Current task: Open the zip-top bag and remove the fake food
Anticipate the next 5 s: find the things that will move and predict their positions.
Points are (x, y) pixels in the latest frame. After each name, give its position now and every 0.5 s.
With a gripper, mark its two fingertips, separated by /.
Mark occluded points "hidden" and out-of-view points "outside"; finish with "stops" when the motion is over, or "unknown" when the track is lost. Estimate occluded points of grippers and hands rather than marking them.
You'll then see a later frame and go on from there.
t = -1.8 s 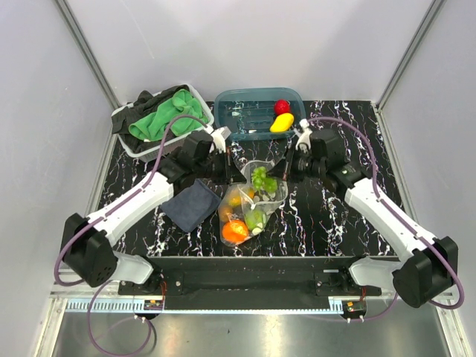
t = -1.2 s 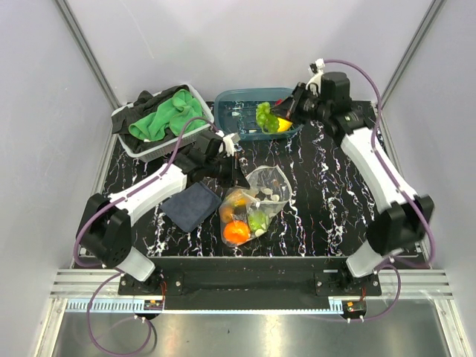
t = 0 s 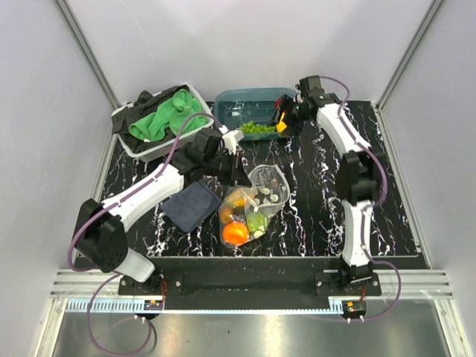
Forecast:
round green fruit: (257, 222) (257, 218) (259, 219) (258, 224) (260, 227) (261, 227) (267, 222) (273, 202) (279, 154) (279, 120) (275, 122)
orange-green mango: (239, 199) (240, 196) (243, 194) (246, 195) (249, 197) (249, 198) (251, 199) (251, 199) (257, 202) (260, 205) (260, 206)
brown kiwi-like fruit: (225, 214) (228, 210) (231, 209) (231, 209) (233, 210) (233, 208) (235, 209) (239, 206) (239, 207) stops
robot's left gripper: (251, 185)/(251, 185) (260, 180)/(260, 180) (270, 183)/(270, 183) (274, 184)/(274, 184) (278, 187)/(278, 187) (283, 186)/(283, 186) (272, 193)/(272, 193) (264, 187)/(264, 187) (259, 185)/(259, 185) (260, 193)/(260, 193) (259, 194)/(259, 194)
robot's right gripper: (268, 126)/(281, 134) (269, 178)/(279, 180) (266, 196)/(271, 197) (263, 215)/(271, 218) (258, 218)/(271, 222) (254, 224)/(268, 227) (259, 220)/(273, 222) (262, 200)/(276, 202) (274, 166)/(289, 169) (270, 114)/(286, 118) (264, 120)/(281, 125)

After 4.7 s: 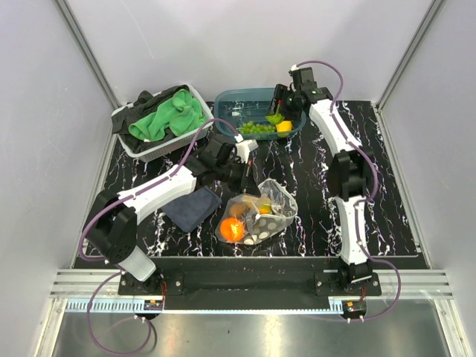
clear polka-dot zip-top bag: (258, 213) (257, 211) (262, 203) (264, 200) (266, 201) (265, 209) (265, 213) (265, 212) (266, 209) (261, 206) (258, 210)
round green fruit: (276, 116) (274, 125) (277, 128) stops
dark purple round fruit: hidden hidden hidden hidden hidden (261, 210) (260, 213) (265, 208) (277, 197) (280, 157) (282, 111)
orange-green mango: (260, 207) (260, 205) (261, 197) (261, 191) (260, 188) (254, 193) (251, 197) (252, 198) (256, 199) (259, 198) (257, 201)
fake orange: (231, 229) (231, 229) (238, 225) (242, 220) (245, 219) (251, 229) (251, 234) (251, 233) (249, 231) (246, 231) (245, 235)
brown kiwi-like fruit: (237, 210) (237, 210) (241, 205) (244, 200) (246, 198) (245, 210) (244, 215) (246, 214) (251, 213) (243, 212) (239, 217)
robot's left gripper: (261, 195)/(261, 195) (260, 191)/(260, 191) (267, 181)/(267, 181) (274, 173)/(274, 173) (287, 181)/(287, 181) (293, 185)/(293, 185) (292, 188)/(292, 188) (283, 189)/(283, 189) (267, 185)/(267, 185) (256, 185)/(256, 185) (252, 190)/(252, 190)
robot's right gripper: (268, 115)/(282, 119) (264, 123)/(283, 129) (281, 144)/(303, 149) (281, 187)/(286, 189) (265, 196)/(274, 201) (262, 203)/(273, 210) (257, 213)/(269, 219) (260, 209)/(271, 214) (268, 193)/(281, 196) (275, 156)/(291, 157) (277, 103)/(293, 106)

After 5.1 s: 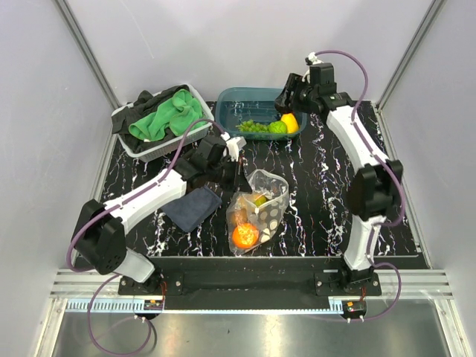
clear polka-dot zip-top bag: (257, 210) (256, 209) (254, 203) (254, 196) (254, 197) (256, 200) (256, 205) stops
dark purple round fruit: (283, 106) (274, 109) (262, 105) (248, 106) (241, 107) stops
orange-green mango: (257, 202) (255, 202) (253, 196) (253, 190) (250, 188) (249, 188) (245, 191) (238, 193) stops
fake orange: (245, 236) (244, 234) (241, 227) (239, 221) (236, 217) (238, 218) (242, 224) (242, 227) stops
brown kiwi-like fruit: (239, 217) (238, 216) (236, 209) (235, 203) (235, 198) (237, 200) (236, 206) (232, 209) stops
robot's left gripper: (252, 191)/(252, 191) (253, 190)/(253, 190) (249, 176)/(249, 176) (253, 173)/(253, 173) (260, 174)/(260, 174) (273, 180)/(273, 180) (276, 180)/(276, 180) (281, 185)/(281, 185) (278, 188)/(278, 188) (245, 173)/(251, 174) (229, 187)/(229, 187)
robot's right gripper: (278, 102)/(293, 106) (269, 111)/(284, 116) (271, 114)/(290, 122) (271, 156)/(283, 159) (261, 186)/(265, 188) (258, 191)/(264, 193) (252, 196)/(264, 202) (246, 190)/(258, 201) (249, 194)/(261, 204) stops

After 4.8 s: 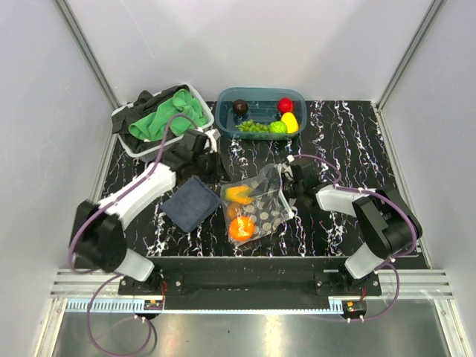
orange-green mango: (239, 195) (243, 195) (248, 196) (252, 195) (256, 194) (257, 196) (264, 193) (277, 154) (284, 116) (273, 113) (257, 108)
robot's left gripper: (230, 181)/(230, 181) (227, 191)/(227, 191) (231, 195)/(231, 195) (229, 189)/(238, 189) (261, 162)/(276, 162) (269, 170)/(276, 170) (268, 171)/(268, 171) (259, 175)/(259, 175) (258, 176)/(258, 176) (261, 179)/(261, 179) (264, 176)/(264, 176)
robot's right gripper: (250, 195)/(262, 206) (248, 194)/(259, 204) (247, 191)/(260, 201) (249, 190)/(257, 197) (254, 187)/(264, 193) (255, 188)/(265, 194) (265, 189)/(277, 193) (277, 165)/(291, 167) (283, 111)/(296, 115) (270, 109)/(282, 114) (269, 118)/(287, 127)

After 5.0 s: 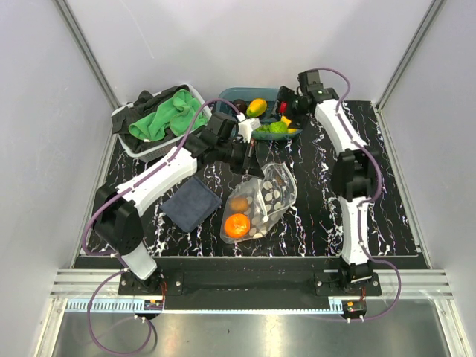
clear polka-dot zip-top bag: (259, 204) (261, 204) (266, 196) (265, 195) (264, 195) (264, 198) (264, 202) (269, 206) (268, 208) (264, 206) (264, 206)
fake orange: (237, 225) (238, 225) (247, 207) (242, 206) (239, 207) (245, 209) (257, 213) (263, 218) (265, 216) (265, 207) (267, 204)
brown kiwi-like fruit: (239, 205) (239, 204) (254, 189) (249, 189) (246, 190) (246, 193) (246, 197) (251, 200) (251, 200) (247, 200) (247, 201)
robot's left gripper: (264, 176)/(264, 176) (268, 176)/(268, 176) (286, 169)/(286, 169) (285, 173)/(293, 173) (247, 187)/(252, 187) (229, 200)/(232, 200) (235, 213)/(236, 214) (249, 217)/(251, 217) (248, 215)/(253, 216) (272, 176)/(289, 180) (279, 180)/(296, 184)
robot's right gripper: (269, 118)/(287, 127) (282, 165)/(292, 168) (275, 192)/(279, 194) (272, 197)/(276, 200) (271, 200)/(277, 204) (268, 201)/(277, 207) (264, 205)/(274, 212) (261, 210)/(272, 220) (266, 220)/(271, 224) (267, 205)/(273, 208) (269, 204)/(275, 208)

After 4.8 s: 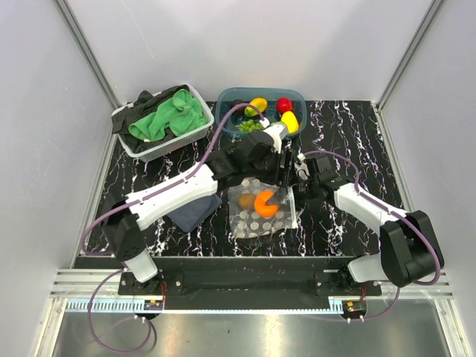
clear polka-dot zip-top bag: (264, 206) (263, 206) (256, 201) (253, 199) (253, 202) (253, 202) (253, 199) (257, 201) (265, 208) (266, 213) (267, 216)
fake orange: (266, 204) (268, 204) (272, 203) (286, 153) (281, 123) (272, 111) (270, 115) (274, 116) stops
brown kiwi-like fruit: (247, 201) (246, 201) (240, 196) (236, 193) (238, 193) (239, 193) (238, 192) (243, 194) (248, 204) (244, 213) (241, 219)
robot's left gripper: (280, 176)/(297, 180) (285, 182)/(289, 183) (278, 180)/(278, 180) (264, 182)/(264, 182) (271, 187)/(271, 187) (271, 191)/(271, 191) (266, 181)/(266, 181) (271, 181)/(271, 181) (284, 188)/(284, 188) (288, 192)/(294, 191) (253, 194)/(256, 194)
robot's right gripper: (268, 204)/(275, 208) (269, 204)/(275, 208) (273, 205)/(280, 208) (286, 163)/(294, 165) (285, 105)/(292, 108) (275, 114)/(285, 120) (281, 133)/(298, 143) (278, 187)/(286, 191) (272, 196)/(276, 200) (269, 199)/(273, 203) (268, 204)/(272, 208)

